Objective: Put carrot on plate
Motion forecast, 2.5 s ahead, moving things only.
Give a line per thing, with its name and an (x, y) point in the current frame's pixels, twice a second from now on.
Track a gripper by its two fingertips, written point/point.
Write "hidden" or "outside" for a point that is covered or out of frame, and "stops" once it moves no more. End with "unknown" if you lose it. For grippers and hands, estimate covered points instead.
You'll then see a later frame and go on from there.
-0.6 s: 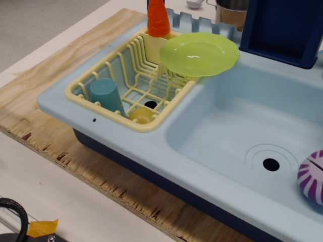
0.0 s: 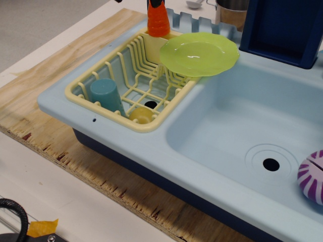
orange toy carrot: (158, 18) (158, 18) (157, 17) (156, 13) (166, 5) (181, 12)
black robot gripper: (119, 2)/(155, 7) (131, 5)/(165, 10) (137, 11)/(165, 16) (141, 17)/(160, 20) outside (163, 10)/(186, 12)

